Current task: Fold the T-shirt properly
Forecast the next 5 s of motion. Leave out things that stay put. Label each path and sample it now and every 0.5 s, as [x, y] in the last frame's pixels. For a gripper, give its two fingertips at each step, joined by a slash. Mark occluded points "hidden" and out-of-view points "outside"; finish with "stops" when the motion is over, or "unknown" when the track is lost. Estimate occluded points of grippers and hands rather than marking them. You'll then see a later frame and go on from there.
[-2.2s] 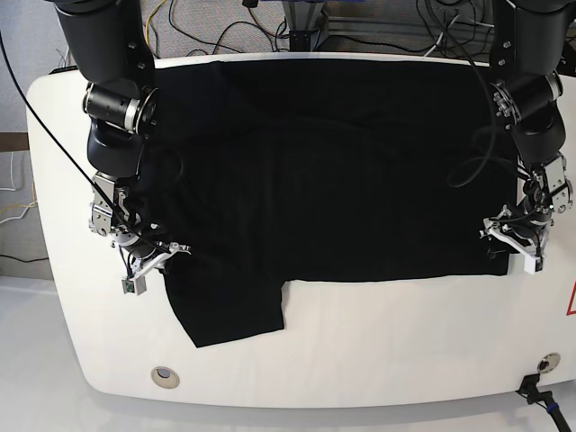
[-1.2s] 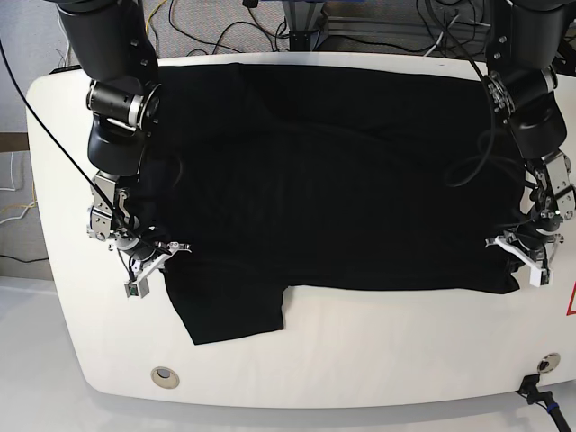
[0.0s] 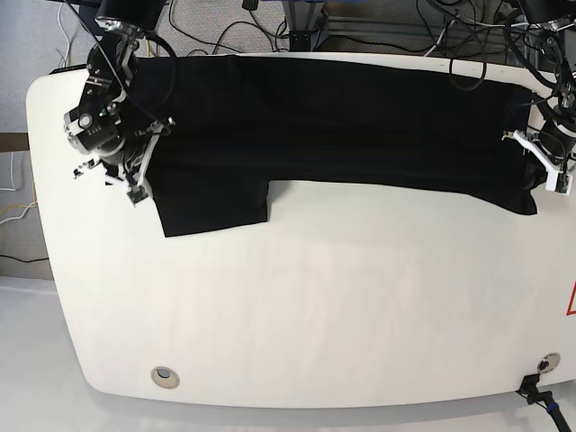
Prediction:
black T-shirt: [315, 129] [311, 121] [311, 121] [311, 121] [314, 119] [317, 116] [317, 114] [317, 113] [317, 113] [310, 134] [306, 145]
robot's left gripper: [529, 194]/[528, 194] [538, 155]/[512, 146] [550, 205]/[514, 191] [538, 201]/[502, 185] [538, 201]/[502, 185] [528, 195]/[493, 179] [529, 195]/[494, 179] [516, 180]/[481, 161] [496, 158]/[467, 143] [474, 148]/[474, 148] [511, 160]/[509, 159]
robot's right gripper: [137, 180]/[135, 180] [156, 138]/[123, 153] [154, 205]/[118, 216] [187, 209]/[156, 211] [203, 209]/[202, 209] [260, 164]/[259, 165] [250, 87]/[243, 95] [226, 134]/[195, 157] [214, 129]/[214, 129] [197, 119]/[197, 119] [184, 145]/[184, 145]

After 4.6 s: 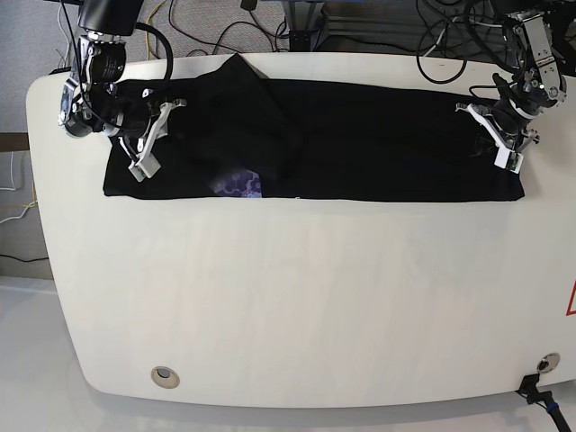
black T-shirt: [308, 140] [305, 146] [307, 147] [306, 147] [282, 149] [258, 150] stops
robot's left gripper: [472, 156]/[472, 156] [534, 159]/[510, 156] [525, 163]/[500, 165] [498, 157]/[490, 156] [441, 179]/[438, 177] [331, 166]/[328, 164] [294, 176]/[268, 151] [370, 194]/[342, 162] [368, 168]/[368, 168] [368, 159]/[368, 159] [368, 154]/[368, 154]
robot's right gripper: [194, 129]/[194, 129] [185, 146]/[185, 146] [188, 148]/[188, 148] [188, 148]/[188, 148] [192, 148]/[192, 148] [194, 148]/[194, 148] [195, 149]/[195, 149] [199, 149]/[199, 149] [199, 153]/[199, 153] [131, 191]/[107, 193] [132, 157]/[102, 154]

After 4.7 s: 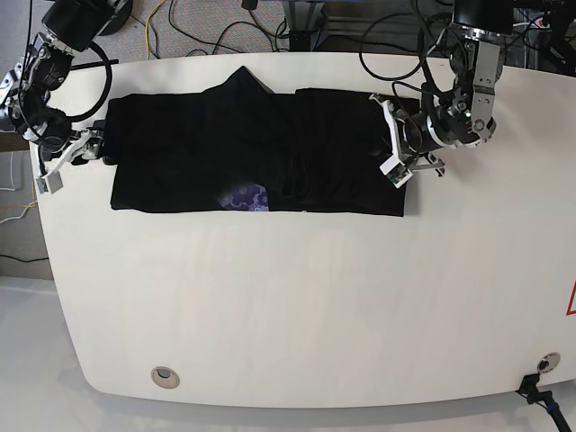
black T-shirt: [258, 150] [259, 153] [259, 155] [257, 159] [260, 160] [263, 158] [263, 158] [263, 158] [262, 156] [279, 146] [311, 159]
robot's left gripper: [368, 156]/[368, 156] [368, 152]/[368, 152] [367, 151]/[367, 151] [327, 148]/[327, 148] [294, 155]/[294, 155] [305, 173]/[305, 173] [391, 186]/[391, 186] [344, 158]/[343, 158] [294, 121]/[294, 121] [339, 174]/[339, 174] [374, 247]/[374, 247]
robot's right gripper: [115, 170]/[86, 168] [146, 153]/[116, 151] [151, 163]/[148, 163] [160, 192]/[158, 193] [259, 166]/[256, 167] [278, 161]/[276, 163] [326, 164]/[307, 180] [256, 218]/[234, 231] [245, 233]/[244, 233] [225, 185]/[224, 185] [256, 201]/[256, 201]

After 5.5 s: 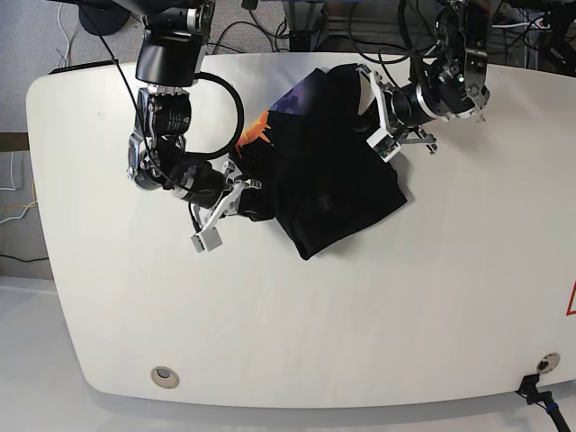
black T-shirt: [318, 161] [319, 166] [318, 167] [318, 167] [311, 196] stops
robot's left gripper: [353, 135]/[353, 135] [379, 204]/[379, 204] [373, 220]/[373, 220] [366, 135]/[366, 135] [356, 181]/[356, 181] [388, 200]/[388, 200] [423, 178]/[423, 178] [484, 153]/[484, 153] [502, 77]/[502, 77] outside outside
robot's right gripper: [268, 227]/[268, 227] [257, 166]/[257, 166] [259, 193]/[259, 193] [281, 146]/[280, 146] [255, 181]/[255, 181] [272, 247]/[272, 247] [294, 215]/[294, 215] [253, 197]/[252, 197] [197, 95]/[197, 95] outside outside

